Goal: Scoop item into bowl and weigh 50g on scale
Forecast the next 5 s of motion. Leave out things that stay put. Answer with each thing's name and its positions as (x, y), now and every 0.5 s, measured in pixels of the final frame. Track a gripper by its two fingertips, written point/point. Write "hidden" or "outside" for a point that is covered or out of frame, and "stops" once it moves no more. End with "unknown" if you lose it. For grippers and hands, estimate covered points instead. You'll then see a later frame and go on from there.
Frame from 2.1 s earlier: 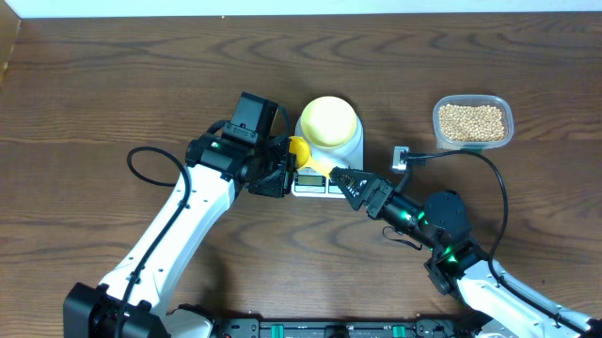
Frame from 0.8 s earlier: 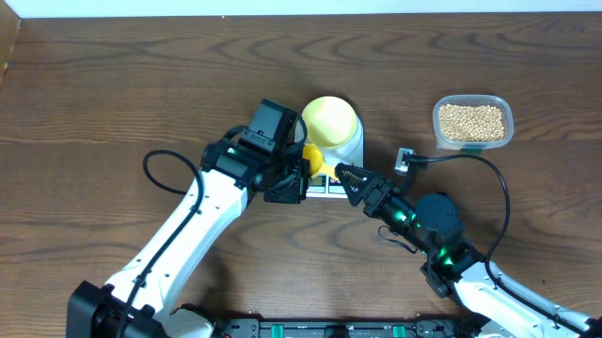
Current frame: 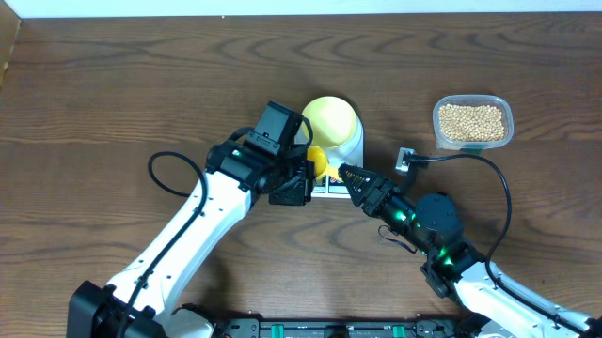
robot's left gripper: (315, 181)/(315, 179) (318, 181)/(318, 180) (318, 181)/(318, 179) (316, 181)/(316, 179) (315, 186)/(317, 173) (310, 184)/(312, 169) (301, 176)/(305, 162) (274, 154)/(282, 142) (258, 160)/(285, 130) (247, 181)/(276, 151) (243, 170)/(283, 156)

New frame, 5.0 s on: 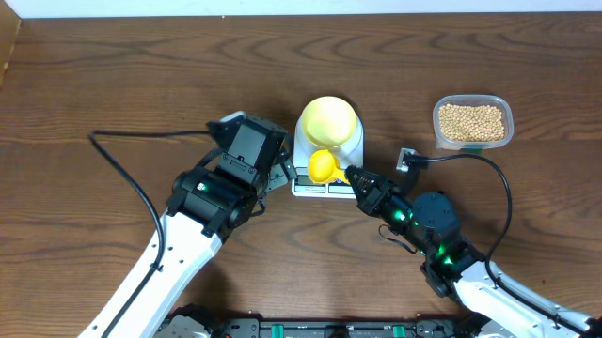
yellow measuring scoop: (327, 169) (327, 168) (325, 162) (326, 160) (334, 157) (347, 143) (371, 138) (403, 137) (424, 131) (444, 114) (475, 102)
robot's left gripper: (243, 172)/(282, 156) (245, 148)/(286, 162) stops
robot's right gripper: (348, 170)/(348, 170) (349, 169)/(349, 169) (346, 163)/(346, 163) (345, 162)/(345, 162) (353, 161)/(353, 161) (362, 149)/(362, 149) (381, 136)/(381, 136) (415, 136)/(415, 136) (430, 129)/(430, 129) (446, 103)/(446, 103) (475, 93)/(475, 93)

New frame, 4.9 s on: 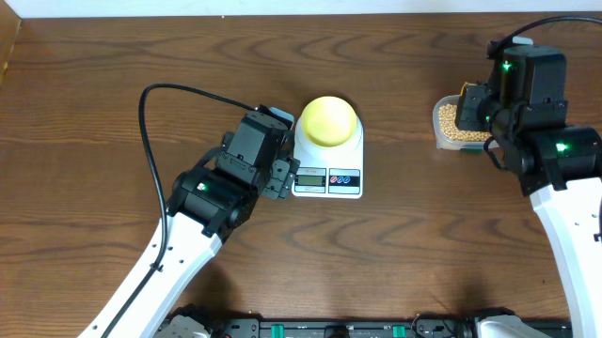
robot's left gripper: (246, 146)/(286, 163) (246, 146)/(286, 163) (246, 146)/(286, 163) (246, 146)/(286, 163) (256, 150)/(295, 168) (274, 161)/(309, 180) (277, 160)/(313, 177) (280, 165)/(316, 177) (281, 169)/(317, 178) (279, 169)/(316, 176) (285, 164)/(322, 174)

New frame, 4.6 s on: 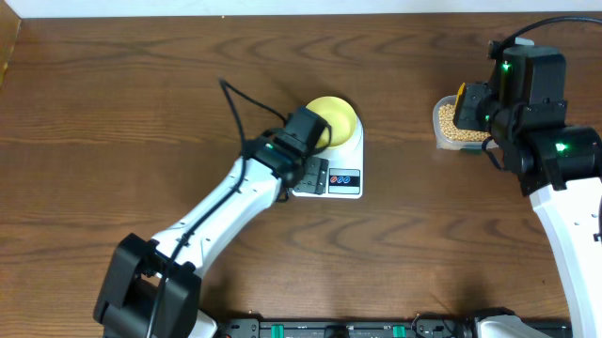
robot's left gripper: (281, 169)/(318, 177) (286, 162)/(323, 172) (285, 163)/(323, 172) (292, 166)/(329, 176) (292, 168)/(328, 179) (291, 169)/(327, 181) (290, 177)/(324, 191) (292, 176)/(326, 189) (295, 170)/(329, 184) (294, 170)/(328, 184) (297, 165)/(332, 179)

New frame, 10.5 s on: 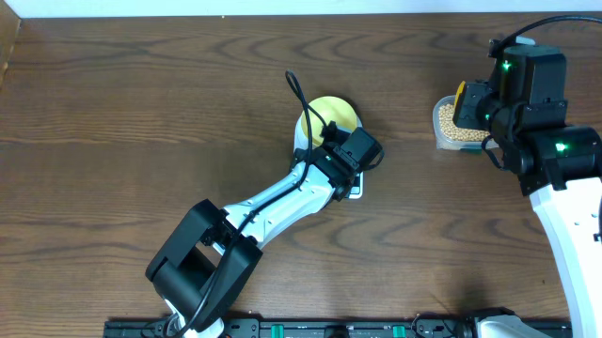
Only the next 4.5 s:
robot's left gripper: (300, 164)/(335, 176) (299, 168)/(333, 178) (299, 168)/(334, 178) (299, 170)/(333, 180) (296, 171)/(330, 183) (291, 160)/(329, 171) (288, 159)/(328, 169) (288, 159)/(328, 169) (291, 159)/(330, 173) (293, 149)/(331, 172)

